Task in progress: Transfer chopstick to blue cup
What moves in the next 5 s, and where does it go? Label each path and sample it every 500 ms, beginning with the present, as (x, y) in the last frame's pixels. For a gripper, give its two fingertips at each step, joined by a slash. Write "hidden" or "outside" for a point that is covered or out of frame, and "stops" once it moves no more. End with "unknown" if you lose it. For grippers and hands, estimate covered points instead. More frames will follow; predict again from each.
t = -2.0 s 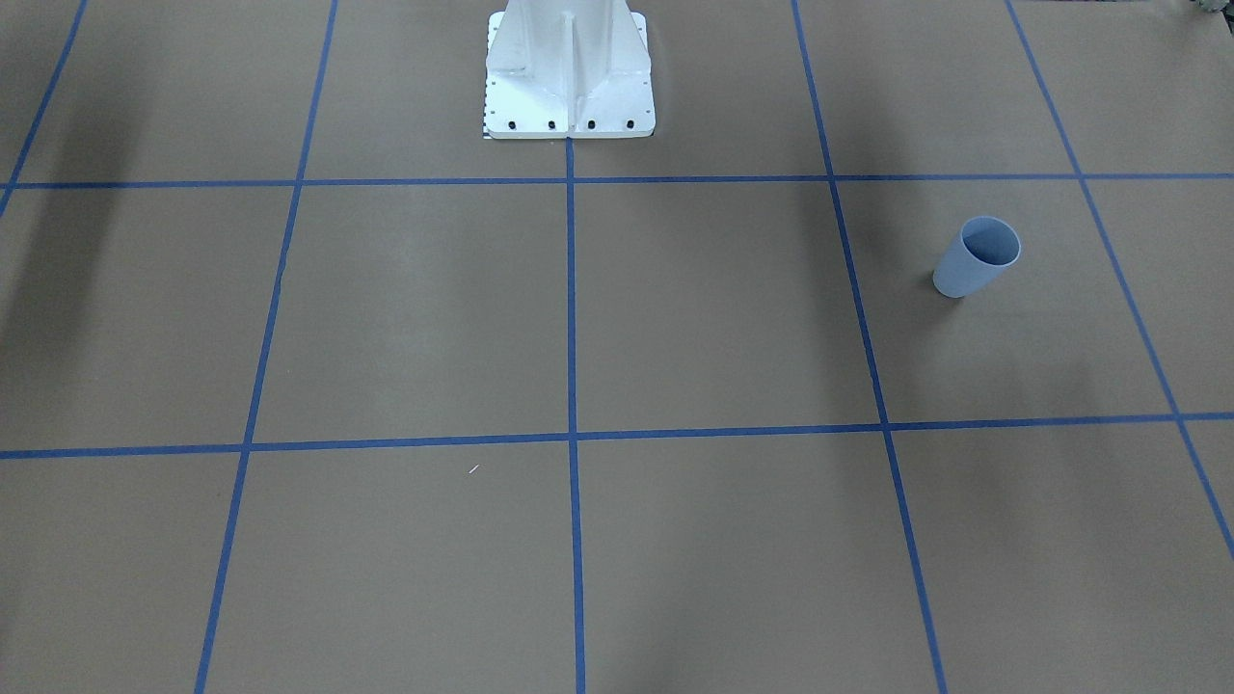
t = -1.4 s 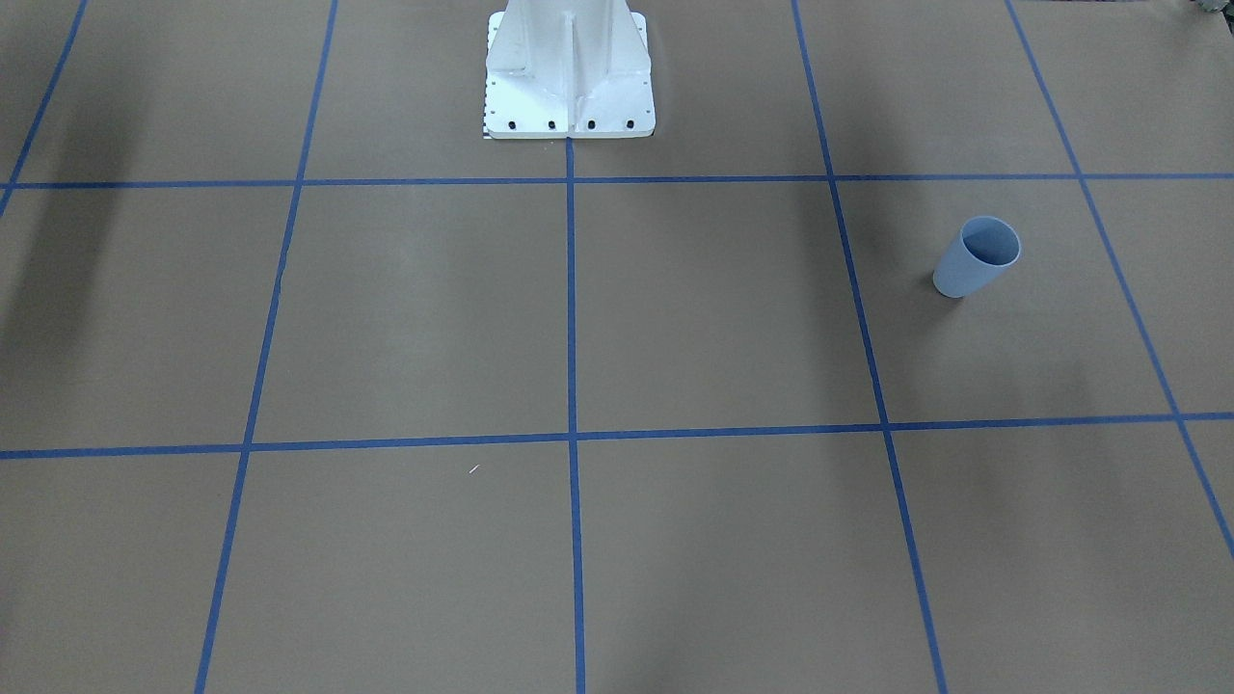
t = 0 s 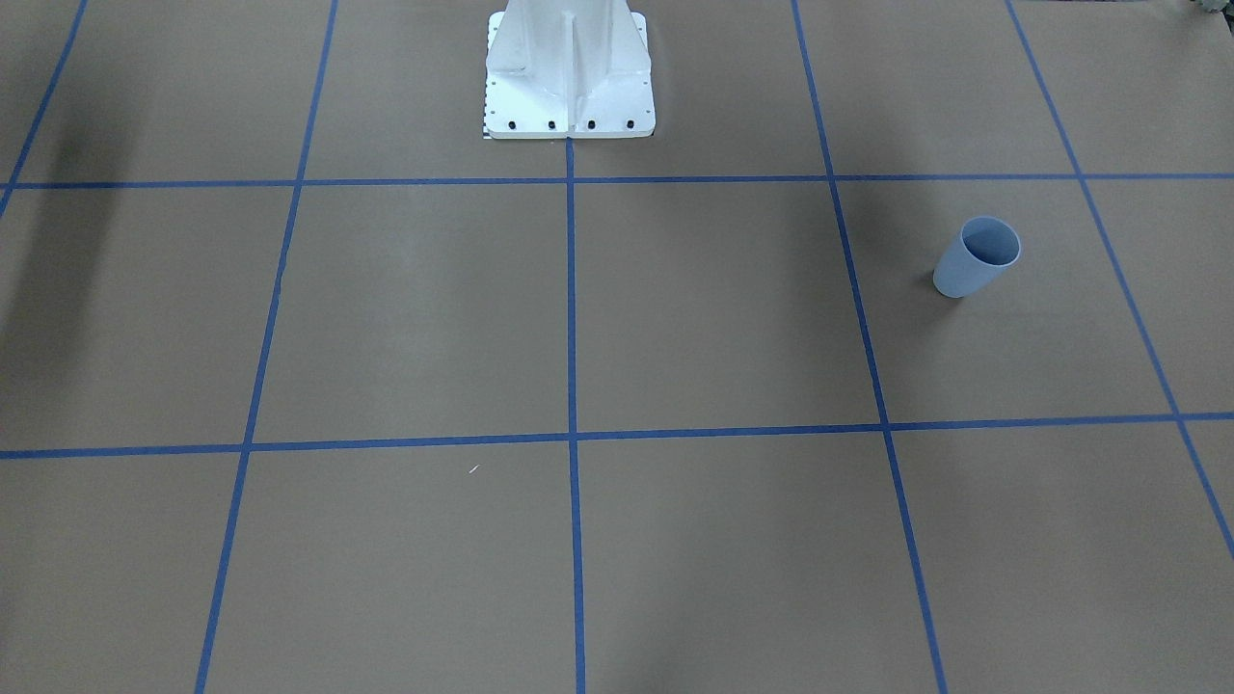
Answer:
blue cup: (976, 256) (976, 256) (976, 256) (974, 256) (970, 254) (966, 253) (826, 258) (684, 263) (586, 266) (557, 267) (561, 268)
robot's left gripper: outside outside/(1225, 217) (1157, 250)/(1093, 231) (1080, 254)/(1018, 239) (1042, 260)/(989, 246) (994, 261)/(991, 260) (925, 253)/(922, 252) (751, 273)/(747, 272) (598, 275)/(595, 275) (583, 274)/(580, 274) (592, 273)/(570, 272)

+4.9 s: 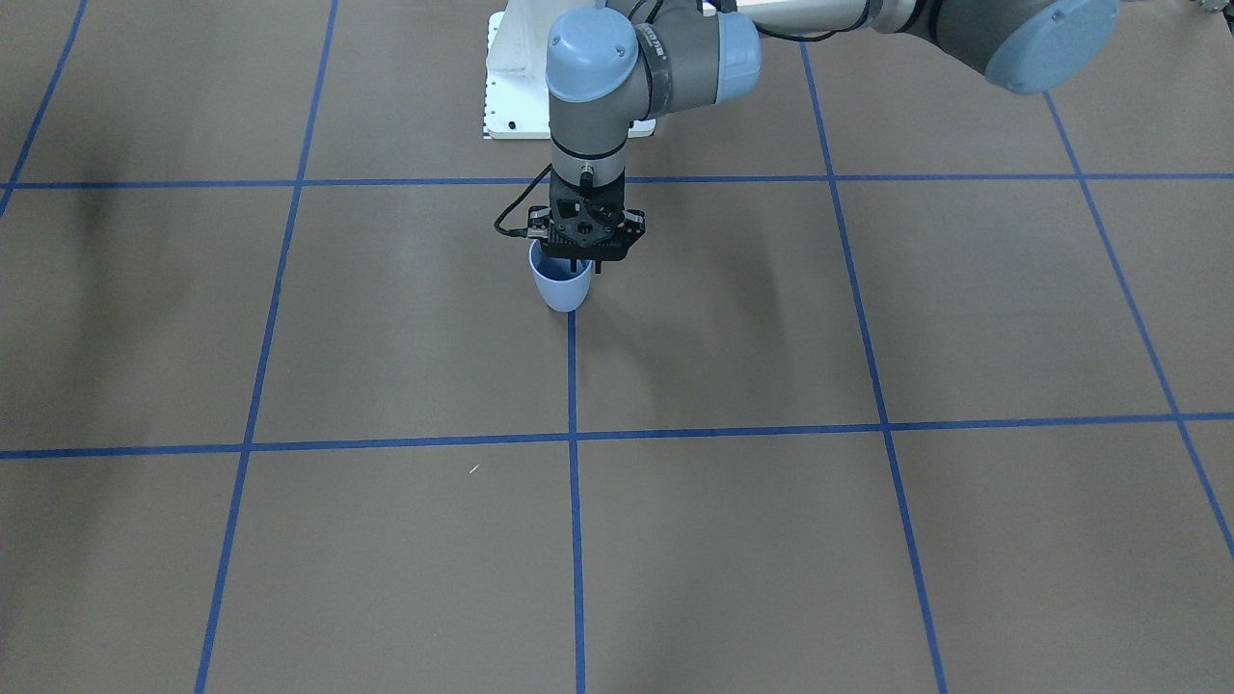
robot's left gripper: (586, 274)/(578, 274) (628, 266)/(558, 257) (853, 311)/(771, 291) outside/(1194, 302) outside outside outside stops

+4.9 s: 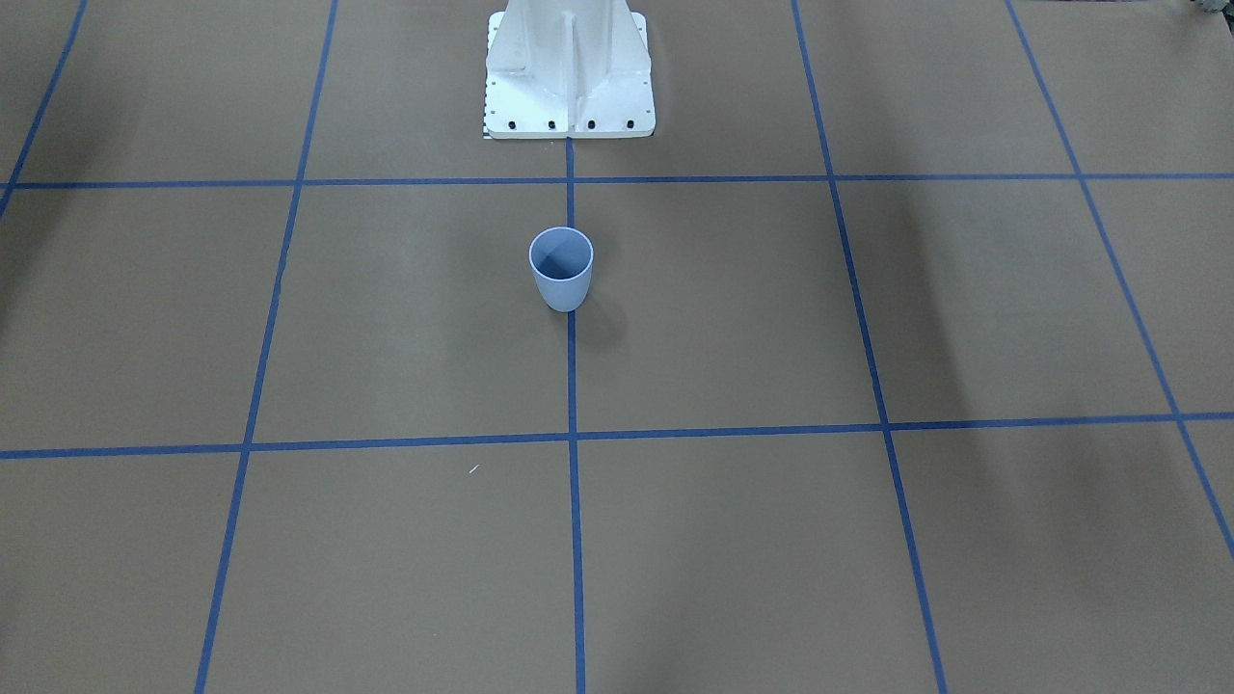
pink chopstick: hidden hidden hidden hidden hidden hidden (128, 288) (289, 256) (450, 224) (507, 210) (514, 215)
robot's right gripper: outside outside outside outside outside outside (34, 225)/(28, 233) (291, 202)/(286, 210) (431, 178)/(427, 184) (449, 165)/(445, 171) (452, 161)/(449, 167)

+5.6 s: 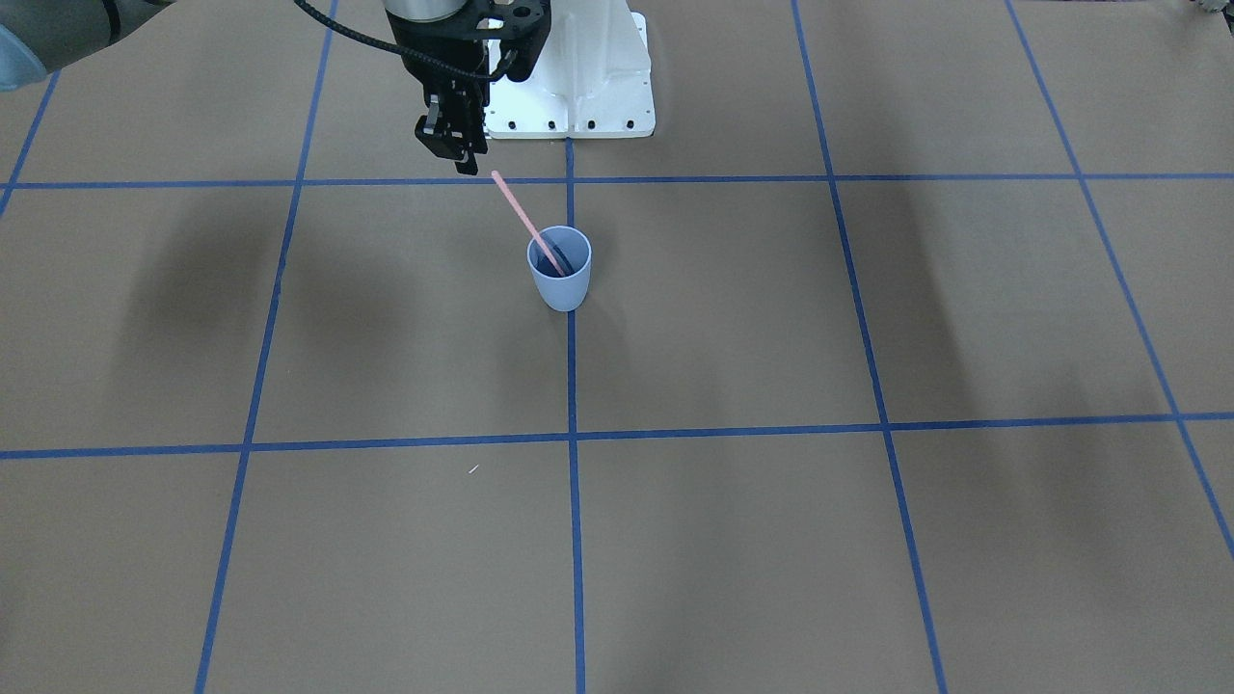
robot's right gripper: (480, 164)/(475, 174) (507, 136)/(485, 188) (499, 159)/(458, 215) (324, 285)/(241, 341) outside outside outside outside outside stops

